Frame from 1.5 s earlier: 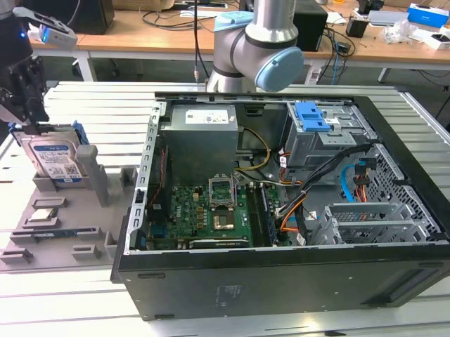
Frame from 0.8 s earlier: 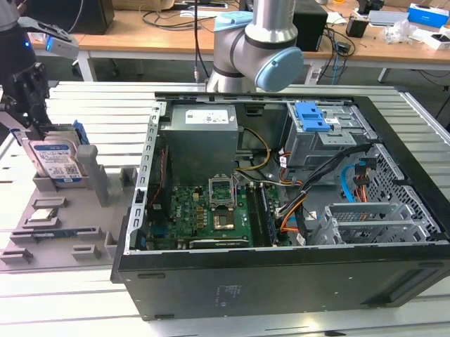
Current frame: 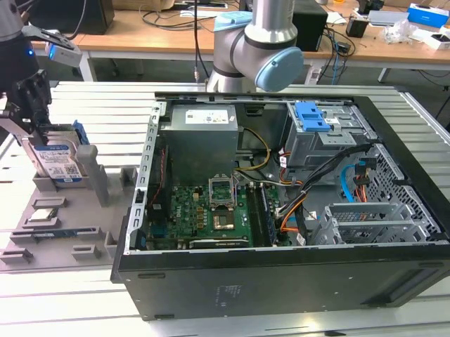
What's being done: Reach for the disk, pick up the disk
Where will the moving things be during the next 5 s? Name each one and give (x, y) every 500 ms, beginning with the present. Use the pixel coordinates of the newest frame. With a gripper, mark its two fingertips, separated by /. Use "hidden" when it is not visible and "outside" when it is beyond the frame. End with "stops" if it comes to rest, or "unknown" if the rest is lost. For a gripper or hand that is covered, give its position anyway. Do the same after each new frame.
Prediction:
hard disk in blue caddy: (57, 155) (57, 155) (57, 155) (57, 155) (57, 155) (57, 155) (57, 155) (56, 153) (55, 149) (53, 145) (51, 141)
robot gripper: (40, 145)/(49, 133) (41, 147)/(49, 135) (42, 149)/(50, 137) (43, 151)/(51, 139) (44, 152)/(51, 141) (44, 152)/(50, 143) (44, 152)/(49, 144) (43, 150)/(48, 141) (41, 146)/(46, 138) (38, 141)/(43, 133) (36, 136)/(41, 127)

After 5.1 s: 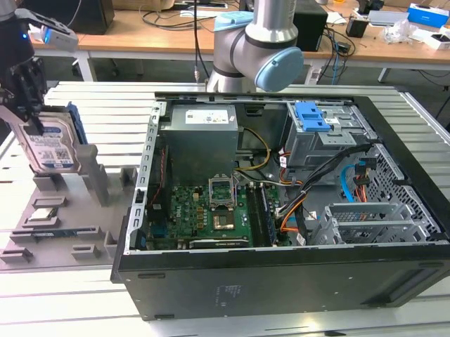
hard disk in blue caddy: (51, 140) (49, 135) (47, 131) (45, 126) (44, 123) (41, 117) (39, 111) (38, 105) (36, 99) (34, 93) (31, 86)
robot gripper: (35, 135)/(40, 126) (33, 130)/(38, 122) (30, 125)/(35, 116) (27, 120)/(33, 111) (25, 116)/(31, 107) (22, 109)/(27, 100) (18, 102)/(24, 94) (15, 96)/(21, 88) (12, 89)/(18, 81) (9, 83)/(15, 75) (6, 75)/(12, 67)

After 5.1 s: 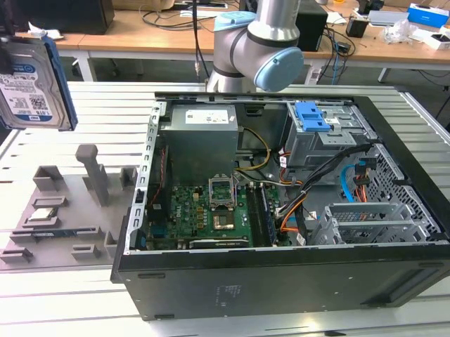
hard disk in blue caddy: (30, 85) (27, 77) (24, 70) (21, 63) (18, 56) (15, 49) (13, 43) (10, 36) (7, 28) (5, 20) (3, 14)
robot gripper: (5, 74)/(11, 66) (2, 65)/(8, 58) (0, 60)/(6, 53) outside outside outside outside outside outside outside outside

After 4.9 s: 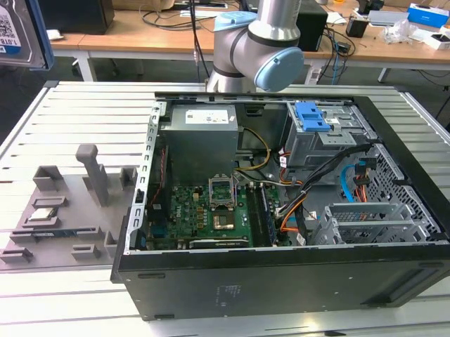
hard disk in blue caddy: (3, 15) (2, 11) (2, 6) (1, 2) (3, 2) (5, 1) (7, 0) (13, 0) (22, 2) (31, 4) (39, 8)

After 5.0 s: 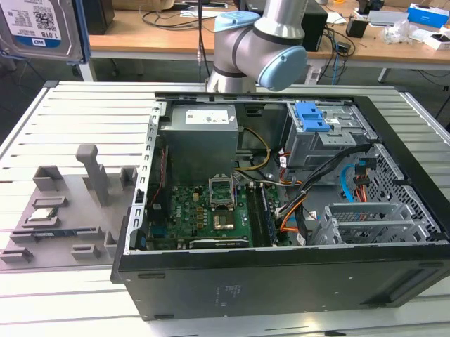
hard disk in blue caddy: (39, 8) (53, 11) (67, 14) (82, 17) (96, 20) (110, 21) (123, 21) (136, 21) (149, 22) (163, 22) (176, 22)

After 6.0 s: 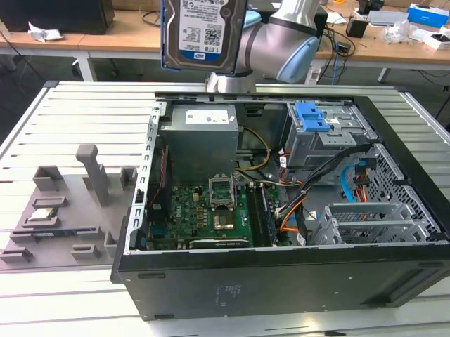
hard disk in blue caddy: (203, 23) (214, 24) (225, 24) (238, 24) (249, 24) (259, 25) (270, 25) (280, 25) (289, 26) (300, 26) (306, 25)

